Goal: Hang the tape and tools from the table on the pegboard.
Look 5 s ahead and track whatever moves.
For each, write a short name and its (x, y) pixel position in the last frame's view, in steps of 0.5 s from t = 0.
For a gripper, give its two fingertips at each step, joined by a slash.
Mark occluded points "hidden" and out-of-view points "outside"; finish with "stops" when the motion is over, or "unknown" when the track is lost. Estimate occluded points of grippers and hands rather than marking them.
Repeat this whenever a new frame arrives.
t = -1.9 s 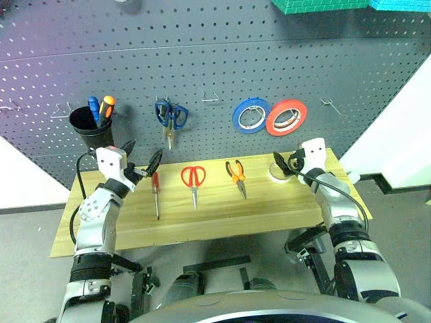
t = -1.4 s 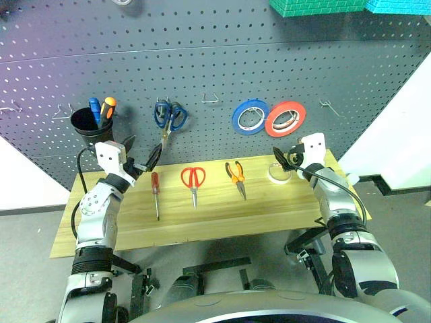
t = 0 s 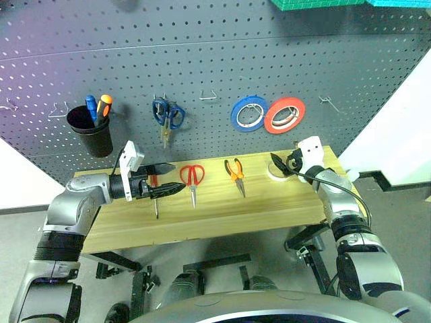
white tape roll: (278, 170) (279, 164) (279, 158) (281, 150) (284, 145) (285, 143) (285, 143) (284, 144) (284, 146) (284, 146) (293, 143)
orange and black pliers: (236, 176) (236, 170) (235, 166) (236, 157) (237, 153) stops
red-handled scissors: (193, 182) (192, 176) (190, 172) (188, 165) (187, 160) stops
left gripper: (176, 167)/(186, 185) (168, 157)/(177, 175) (171, 152)/(181, 171) (168, 153)/(181, 172) (166, 152)/(179, 169) (160, 139)/(175, 155) (163, 135)/(178, 153) (171, 138)/(183, 161) (172, 136)/(183, 163) (174, 135)/(185, 162) (182, 128)/(193, 156)
right gripper: (271, 153)/(294, 148) (268, 162)/(290, 151) (265, 159)/(286, 147) (265, 167)/(284, 153) (266, 161)/(285, 148) (267, 159)/(284, 146) (267, 159)/(284, 146) (265, 159)/(281, 147) (270, 157)/(278, 150) (273, 154)/(278, 150) (281, 149)/(287, 146)

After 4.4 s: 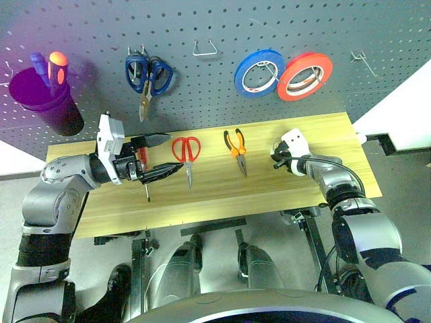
white tape roll: (283, 147) (291, 144) (305, 138) (324, 131) (341, 122) (358, 113) (372, 102) (381, 91) (382, 83) (366, 76) (357, 71)
left gripper: (172, 137)/(184, 164) (180, 129)/(191, 157) (184, 124)/(195, 152) (187, 121)/(197, 148) (191, 120)/(201, 147) (194, 119)/(204, 145) stops
right gripper: (271, 155)/(277, 151) (280, 150)/(285, 147) (292, 142)/(297, 140) (308, 133)/(314, 132) (324, 123)/(329, 122) (340, 113)/(345, 112) (351, 102)/(356, 101) (359, 92)/(364, 91) (359, 85)/(365, 83) (343, 80)/(349, 79) (335, 77)/(340, 75)

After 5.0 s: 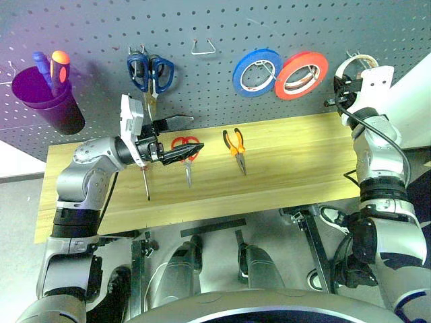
white tape roll: (357, 71) (347, 69) (347, 69) (348, 69) (349, 70) (350, 70) (350, 70) (351, 70) (352, 70) stops
left gripper: (194, 118)/(204, 145) (194, 122)/(205, 148) (189, 124)/(201, 150) (185, 126)/(197, 151) (170, 131)/(185, 156) (154, 139)/(171, 163) (145, 141)/(164, 165) (145, 141)/(164, 164) (147, 142)/(165, 165) (149, 144)/(167, 167) (149, 145)/(167, 168)
right gripper: (335, 77)/(340, 75) (319, 82)/(349, 76) (295, 104)/(323, 98) (271, 125)/(297, 119) (249, 140)/(273, 134) (238, 148)/(261, 142) (230, 152)/(251, 143) (225, 147)/(244, 136) (225, 144)/(240, 130) (226, 149)/(238, 132) (228, 150)/(237, 139)

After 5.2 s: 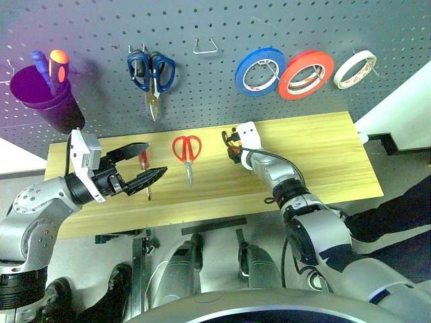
white tape roll: (355, 69) (355, 69) (356, 69) (356, 69) (356, 69) (356, 69) (356, 70) (354, 71) (352, 74) (349, 77) (347, 79)
orange and black pliers: (236, 149) (237, 147) (240, 149) (244, 153) (249, 145) (255, 120) (256, 105) (256, 87) (252, 65) (245, 47) (238, 29)
left gripper: (149, 145)/(168, 168) (150, 145)/(168, 168) (150, 143)/(168, 165) (152, 139)/(169, 161) (152, 135)/(170, 158) (143, 129)/(162, 153) (143, 125)/(163, 149) (145, 122)/(166, 146) (144, 115)/(167, 139) (144, 108)/(167, 133) (143, 101)/(168, 127)
right gripper: (230, 149)/(237, 143) (231, 149)/(238, 144) (233, 151)/(242, 146) (236, 155)/(247, 150) (239, 145)/(253, 141) (245, 122)/(260, 118) (245, 109)/(261, 103) (244, 93)/(261, 85) (239, 69)/(258, 61) (230, 47)/(252, 40) (222, 26)/(245, 18)

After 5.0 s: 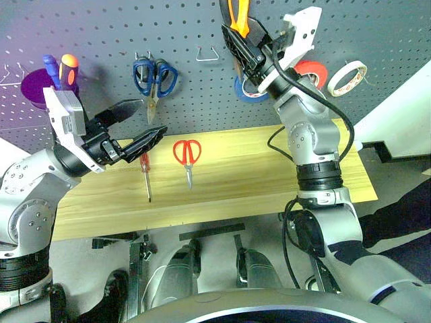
orange and black pliers: (238, 29) (224, 18) (210, 7) (207, 6) (207, 24) (211, 34) (215, 44) (214, 46) (212, 48) stops
left gripper: (143, 101)/(168, 127) (143, 105)/(167, 130) (143, 107)/(167, 132) stops
right gripper: (222, 26)/(245, 18) (206, 13)/(230, 7) (191, 2)/(215, 0) (189, 4)/(212, 2) (190, 22)/(214, 12) (197, 35)/(218, 28) (203, 48)/(222, 43) (202, 51)/(225, 43) (201, 53)/(229, 44) (199, 56)/(232, 44) (207, 45)/(240, 33)

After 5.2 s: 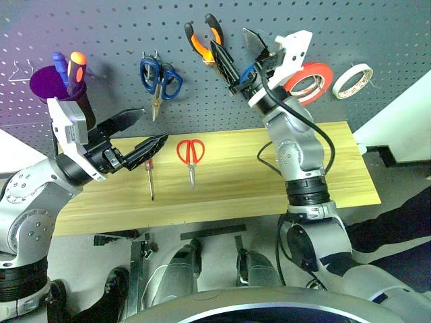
white tape roll: (352, 81) (352, 81) (352, 81) (354, 82) (354, 82) (356, 83) (356, 83) (359, 82) stops
left gripper: (145, 110)/(168, 135) (145, 118)/(168, 140) (147, 132)/(169, 148) (153, 161)/(176, 165) (167, 168)/(192, 168) (171, 166)/(196, 165) (176, 170)/(205, 170) (177, 168)/(206, 167) (180, 165)/(207, 164) (184, 165)/(202, 165) (187, 165)/(197, 165)
right gripper: (211, 40)/(243, 28) (238, 87)/(258, 66) (263, 136)/(271, 104) (282, 156)/(278, 120) (289, 153)/(285, 117) (288, 151)/(286, 116) (287, 149)/(286, 116) (287, 149)/(286, 115) (286, 147)/(286, 113) (286, 145)/(287, 112) (286, 143)/(288, 110)

